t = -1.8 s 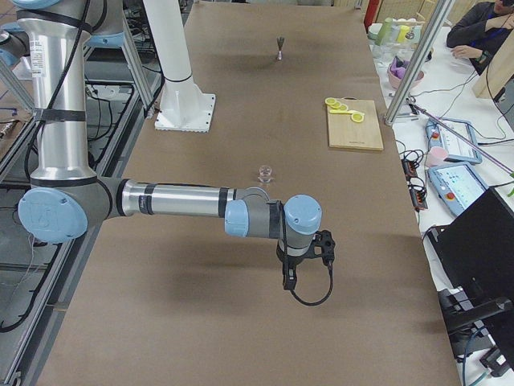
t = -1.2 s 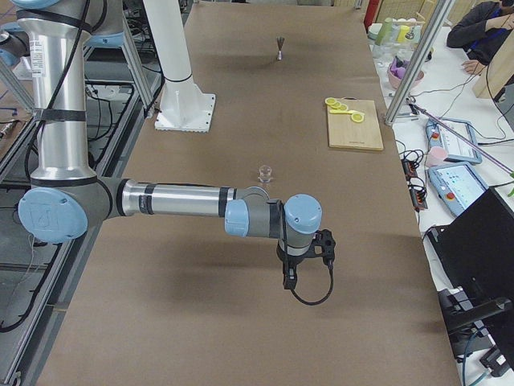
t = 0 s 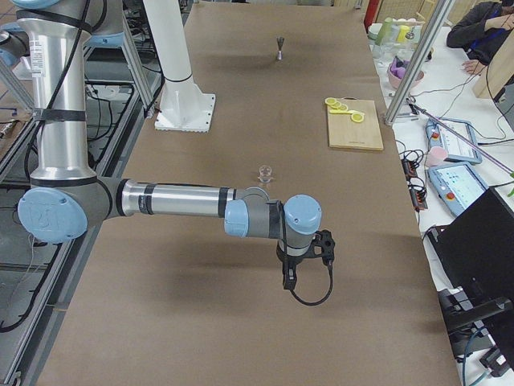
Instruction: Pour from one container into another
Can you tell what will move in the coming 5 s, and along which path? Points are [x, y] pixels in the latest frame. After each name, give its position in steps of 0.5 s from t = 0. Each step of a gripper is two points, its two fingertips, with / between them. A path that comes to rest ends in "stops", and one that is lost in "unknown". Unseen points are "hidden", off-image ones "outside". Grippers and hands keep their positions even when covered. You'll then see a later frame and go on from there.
robot's right gripper: [285, 254]/[287, 283] [285, 254]/[286, 283] [285, 254]/[286, 283] [285, 254]/[286, 283] [285, 254]/[286, 283] [285, 254]/[286, 283] [285, 254]/[286, 283] [285, 254]/[287, 283] [288, 250]/[291, 278] [301, 231]/[311, 257] [306, 215]/[320, 238]

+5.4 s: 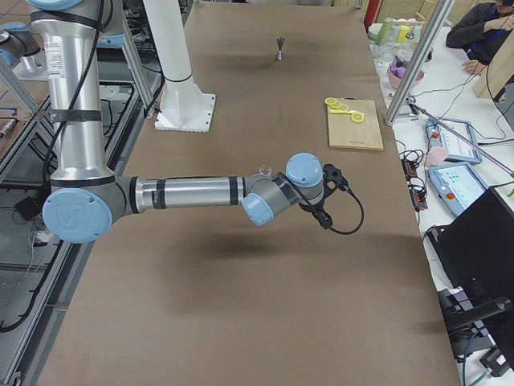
robot's left gripper: outside outside outside outside outside outside outside outside/[277, 2] [270, 9]/[270, 13] [261, 15]/[259, 20] [257, 13]/[254, 18]
robot's right gripper: [307, 203]/[323, 223] [297, 188]/[316, 206] [283, 193]/[306, 206] [278, 201]/[301, 212] [277, 200]/[301, 208] [275, 203]/[300, 208] [273, 200]/[298, 204] [269, 195]/[294, 196] [271, 185]/[295, 185] [266, 178]/[289, 178] [259, 178]/[280, 178]

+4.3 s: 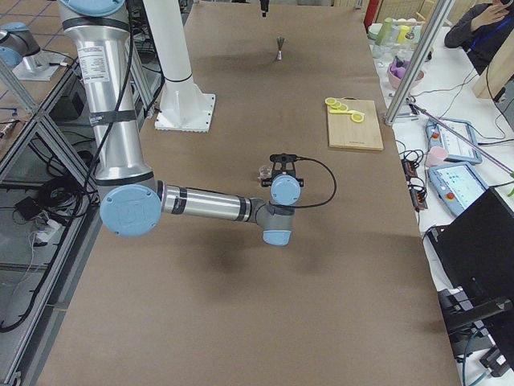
robot's left gripper: [265, 13]/[263, 18] [258, 15]/[255, 20] [256, 10]/[252, 14] [257, 6]/[252, 11] [266, 8]/[259, 14] [269, 7]/[262, 15] [268, 14]/[262, 19] [265, 18]/[261, 23] [265, 19]/[261, 26] [263, 24]/[260, 29] [264, 27]/[261, 33]
robot's right gripper: [270, 180]/[293, 180] [262, 177]/[283, 177] [257, 179]/[278, 179] [256, 180]/[277, 179] [258, 177]/[279, 176] [258, 176]/[278, 175] [256, 176]/[277, 175] [256, 177]/[275, 176] [256, 177]/[273, 177] stops

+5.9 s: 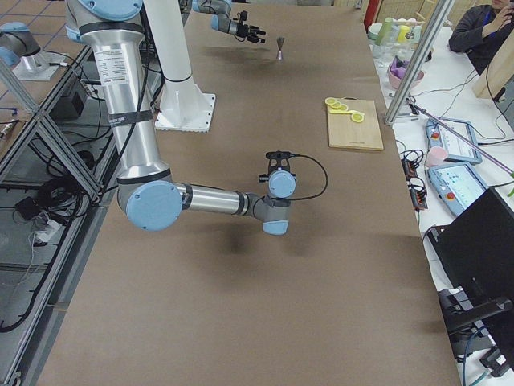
metal jigger: [279, 48] [279, 48] [279, 48] [279, 48] [279, 48] [279, 48] [280, 48] [280, 48] [280, 48] [281, 50] [284, 58]
robot's left gripper: [265, 35]/[264, 42] [266, 38]/[265, 46] [267, 39]/[268, 46] [270, 41]/[271, 49] [274, 41]/[277, 48] [276, 44]/[279, 51] [279, 42]/[282, 50] [280, 45]/[283, 51] [282, 48]/[284, 50] [283, 49]/[284, 51] [287, 58]/[287, 60]
robot's right gripper: [271, 176]/[282, 176] [281, 174]/[293, 174] [293, 166]/[305, 166] [296, 157]/[308, 157] [295, 144]/[307, 143] [294, 128]/[307, 127] [293, 116]/[306, 115] [289, 108]/[302, 107] stops

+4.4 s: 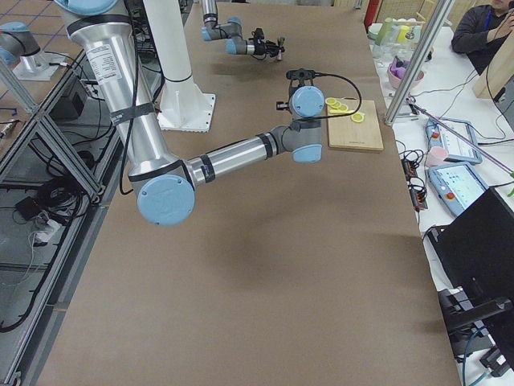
robot's left gripper: [283, 49]/[284, 51] [286, 55]/[286, 58] [292, 69]/[292, 72] [312, 77]/[312, 80] [318, 85]/[317, 88] [312, 92]/[310, 95] [308, 98]/[307, 101] [308, 103]/[306, 106] [307, 104]/[305, 107] [303, 106]/[301, 109] [296, 108]/[293, 111]
robot's right gripper: [288, 107]/[301, 106] [288, 104]/[301, 104] [288, 103]/[301, 103] [289, 103]/[302, 104] [290, 104]/[303, 105] [290, 102]/[303, 102] [294, 98]/[307, 99] [298, 100]/[311, 101] [298, 99]/[310, 99] [299, 102]/[311, 103] [302, 103]/[314, 104]

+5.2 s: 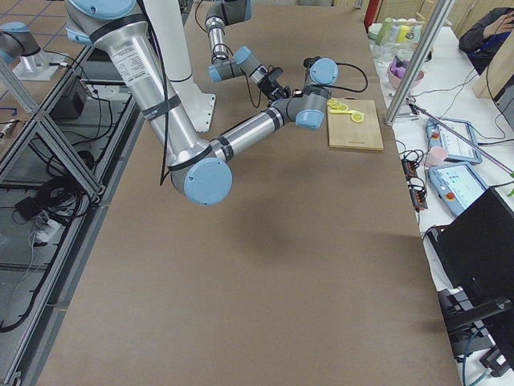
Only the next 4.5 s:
robot's right gripper: [302, 101]/[314, 101] [297, 96]/[308, 97] [293, 98]/[305, 99] [288, 99]/[300, 99] [282, 99]/[293, 98] [281, 103]/[293, 103] stops

